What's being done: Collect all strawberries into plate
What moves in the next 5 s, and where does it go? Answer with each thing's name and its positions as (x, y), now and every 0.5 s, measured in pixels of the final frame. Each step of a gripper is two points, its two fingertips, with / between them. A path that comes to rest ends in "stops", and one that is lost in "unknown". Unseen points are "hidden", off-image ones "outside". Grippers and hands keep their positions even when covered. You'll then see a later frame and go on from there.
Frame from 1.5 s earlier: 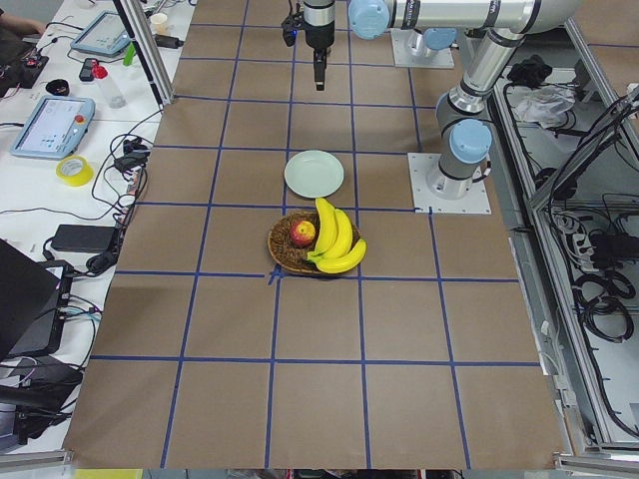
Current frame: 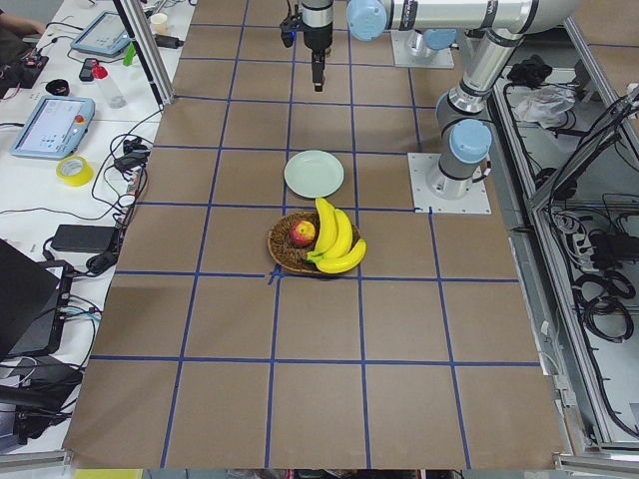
robot's right gripper: outside (306, 47)/(309, 34) (317, 80)/(319, 67) (321, 85)/(323, 74) (323, 87)/(324, 78) (323, 85)/(324, 80) (320, 88)/(321, 84) (317, 107)/(318, 103) (314, 114)/(317, 107) (302, 85)/(307, 73) (315, 62)/(319, 50)

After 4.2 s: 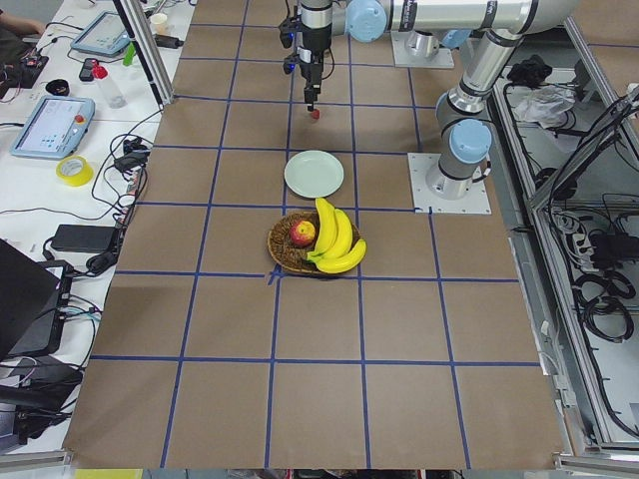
robot's right gripper: (310, 111)/(314, 102) (303, 73)/(309, 61) (319, 60)/(322, 48) (324, 56)/(326, 46) (326, 57)/(328, 47) (329, 59)/(330, 53) (326, 57)/(327, 52) (320, 69)/(322, 65) (309, 95)/(312, 91) (302, 115)/(305, 111) (306, 122)/(310, 117)

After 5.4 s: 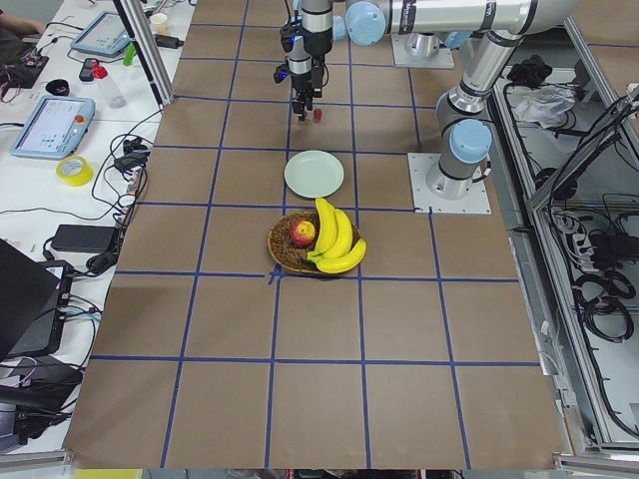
dark red strawberry: hidden hidden hidden hidden hidden hidden hidden hidden hidden (311, 110) (309, 127)
robot's right gripper: (301, 119)/(309, 108) (291, 90)/(299, 78) (304, 62)/(307, 51) (316, 43)/(314, 33) (323, 49)/(321, 40) (323, 49)/(322, 45) (318, 57)/(318, 53) (317, 88)/(319, 85) (316, 110)/(319, 106) (313, 116)/(317, 111) (308, 109)/(316, 101)

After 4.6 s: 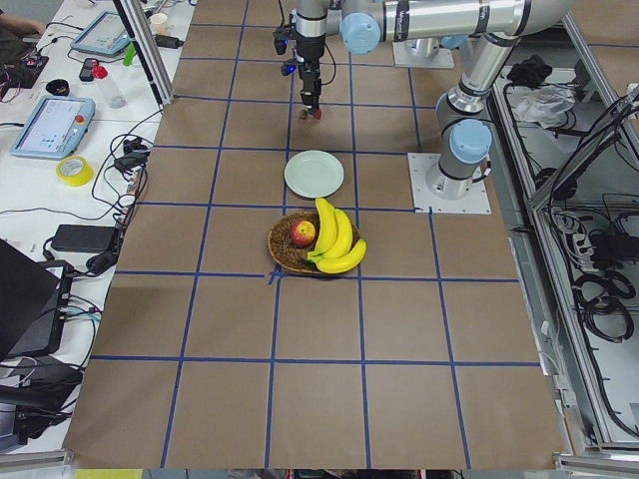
dark red strawberry: (310, 111) (308, 130) (307, 143) stops
robot's left gripper: (308, 102)/(309, 84) (308, 102)/(309, 84) (308, 102)/(310, 85) (311, 102)/(312, 85) (312, 101)/(314, 84) (313, 102)/(315, 84) (318, 103)/(316, 84) (324, 112)/(319, 92) (327, 127)/(319, 110) (321, 137)/(309, 122) (317, 139)/(301, 126)
robot's right gripper: (312, 116)/(317, 111) (308, 105)/(315, 96) (303, 72)/(308, 62) (299, 31)/(303, 18) outside outside stops

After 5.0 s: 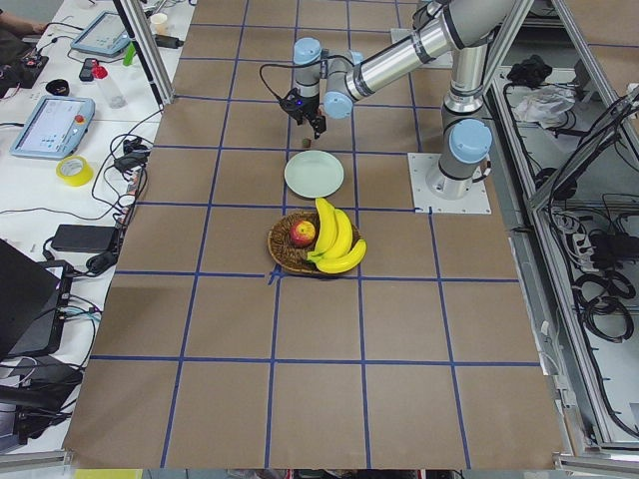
dark red strawberry: (307, 143) (307, 143) (307, 143) (306, 140) (304, 134) (302, 128) (314, 150) (319, 159) (324, 166) (326, 171) (326, 171)
robot's left gripper: (317, 139)/(301, 126) (315, 142)/(300, 131) (314, 145)/(300, 135) (309, 144)/(304, 140) (307, 139)/(301, 135) (308, 133)/(304, 128) (319, 152)/(315, 148) (327, 167)/(323, 163) (327, 168)/(317, 158) (313, 128)/(299, 115) (308, 106)/(293, 92)

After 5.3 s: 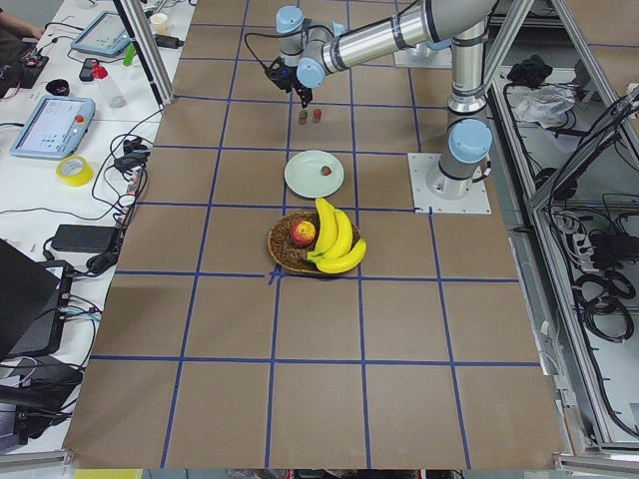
strawberry with green top: (303, 115) (303, 115) (303, 114) (303, 113) (303, 113) (303, 122) (314, 153) (314, 164) (304, 164) stops
robot's left gripper: (304, 110)/(289, 96) (307, 118)/(294, 104) (310, 120)/(299, 108) (306, 117)/(301, 112) (301, 115)/(297, 110) (307, 129)/(304, 124) (318, 158)/(315, 153) (321, 166)/(317, 159) (322, 164)/(313, 148) (320, 143)/(312, 128) (320, 119)/(305, 106)

